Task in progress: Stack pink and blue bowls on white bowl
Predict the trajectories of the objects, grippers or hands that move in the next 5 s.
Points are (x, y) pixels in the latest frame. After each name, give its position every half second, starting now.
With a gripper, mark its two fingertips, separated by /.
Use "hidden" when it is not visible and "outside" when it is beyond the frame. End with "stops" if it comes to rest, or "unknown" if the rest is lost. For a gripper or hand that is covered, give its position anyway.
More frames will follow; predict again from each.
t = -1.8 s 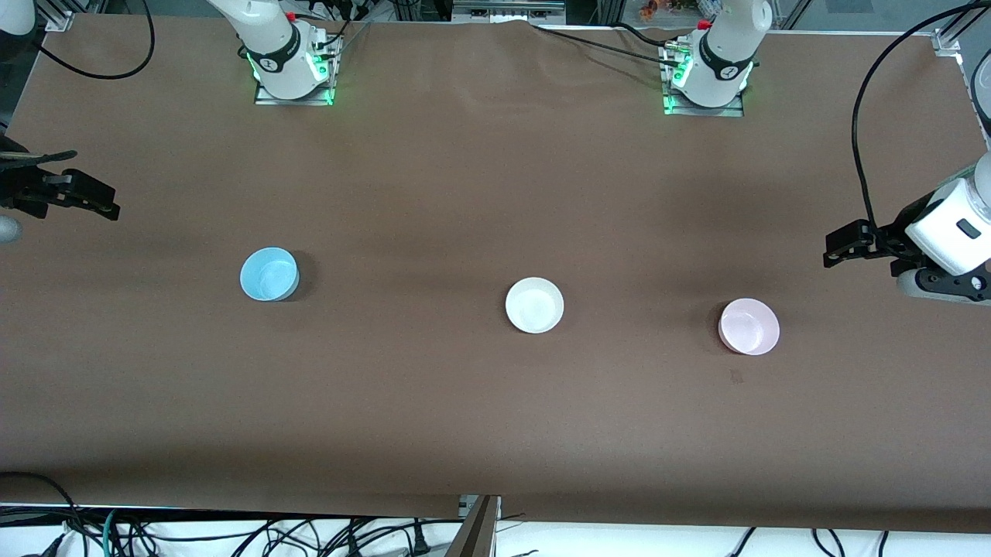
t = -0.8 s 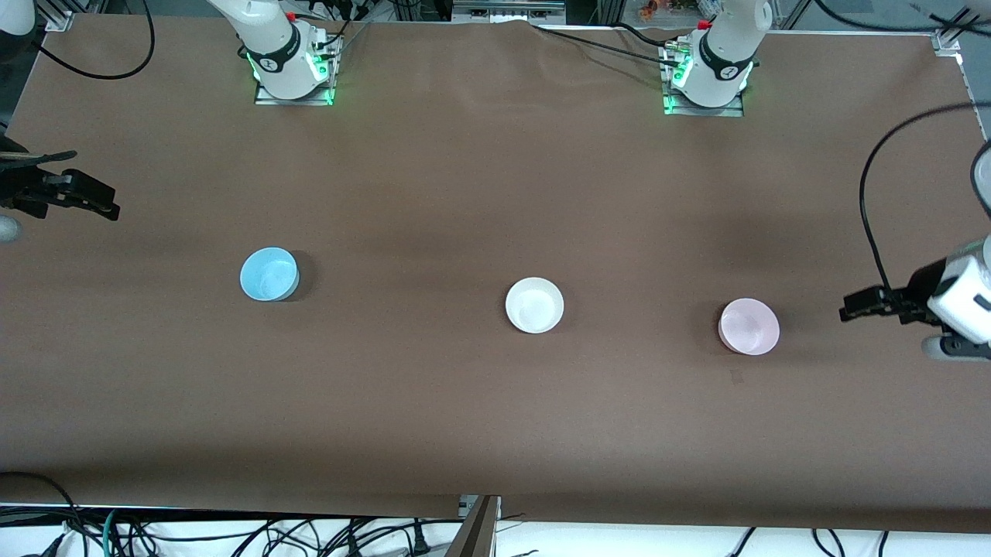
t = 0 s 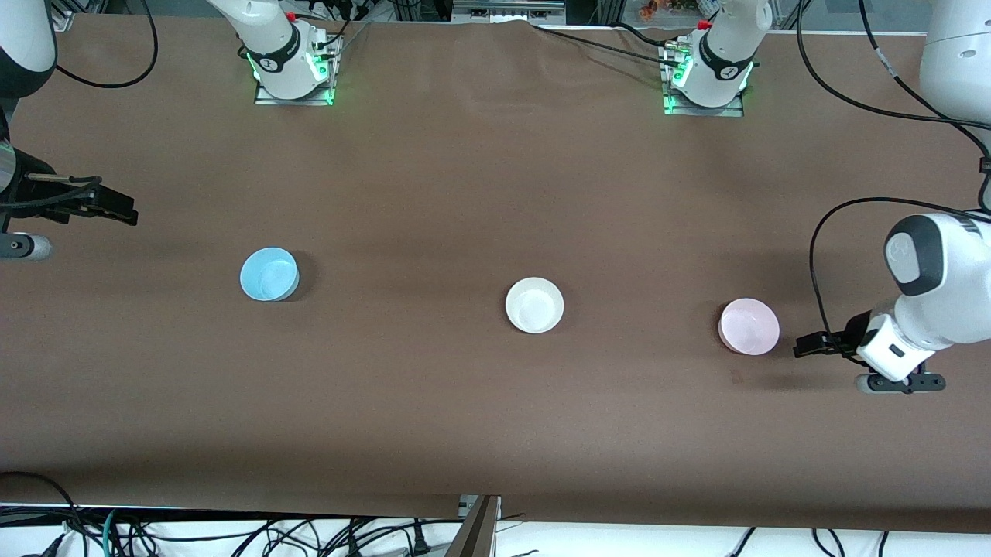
pink bowl: (749, 326) (749, 326) (749, 326) (749, 326) (749, 326) (749, 326) (740, 327) (730, 328) (669, 322) (600, 300) (559, 282)
robot's left gripper: (796, 353)/(839, 352) (762, 340)/(801, 340) (767, 320)/(801, 321) (764, 313)/(793, 314) (763, 315)/(787, 315) (767, 316)/(780, 317) (772, 319)/(773, 319) (762, 325)/(763, 325) (701, 320)/(702, 320) (622, 289)/(623, 289) (580, 269)/(581, 268)
robot's right gripper: (70, 217)/(132, 219) (90, 218)/(150, 219) (106, 238)/(163, 239) (152, 273)/(201, 273) (183, 285)/(228, 285) (206, 280)/(245, 283) (211, 280)/(245, 281) (218, 282)/(253, 281) (225, 283)/(259, 281) (234, 284)/(258, 282) (245, 282)/(253, 280)

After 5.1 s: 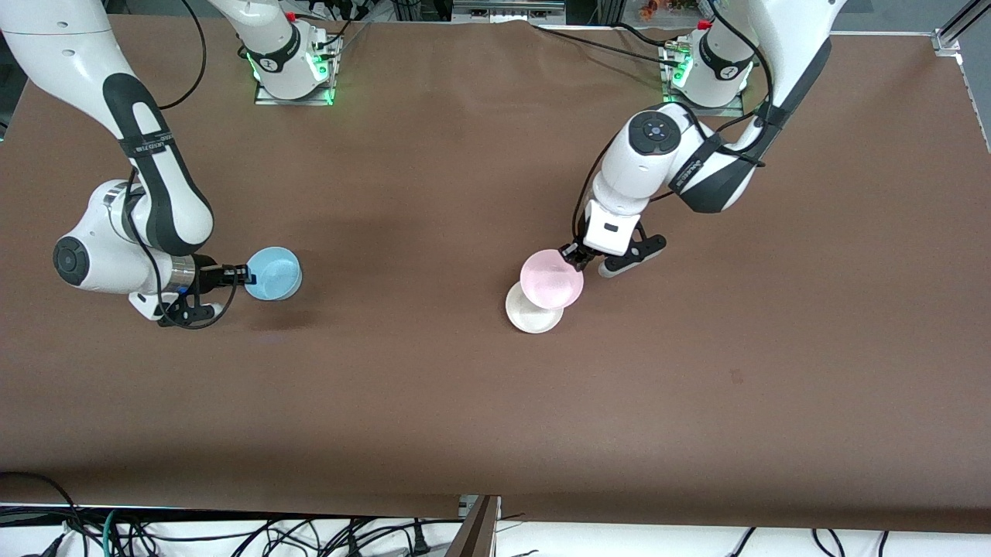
pink bowl: (551, 278) (541, 292) (535, 303) (534, 310) stops
blue bowl: (273, 274) (273, 275) (273, 275) (287, 278) (344, 283) (401, 288) (472, 301) (521, 305) (534, 308) stops
robot's left gripper: (575, 268)/(576, 267) (561, 277)/(562, 277) (558, 291)/(559, 291) (555, 294)/(556, 294) (551, 303)/(561, 297) (562, 319)/(576, 308) (594, 323)/(611, 310) (676, 336)/(697, 324) (706, 323)/(737, 313) (747, 320)/(783, 314) (747, 307)/(785, 303)
robot's right gripper: (246, 281)/(253, 279) (249, 278)/(251, 278) (241, 281)/(242, 280) (258, 282)/(259, 282) (306, 280)/(308, 280) (370, 280)/(371, 280) (455, 287)/(456, 288) (499, 292)/(500, 293) (511, 296)/(512, 296) stops

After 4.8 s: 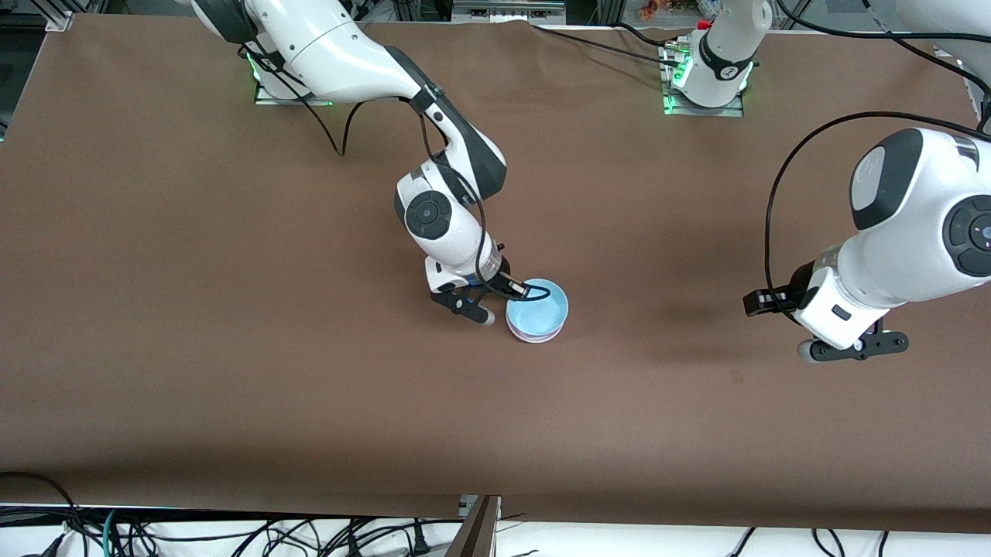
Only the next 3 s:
robot's right gripper: (514, 297)/(515, 297) (511, 298)/(512, 299) (500, 295)/(519, 303) (418, 297)/(462, 306) (237, 281)/(291, 273) (117, 228)/(179, 224) (81, 178)/(147, 173)

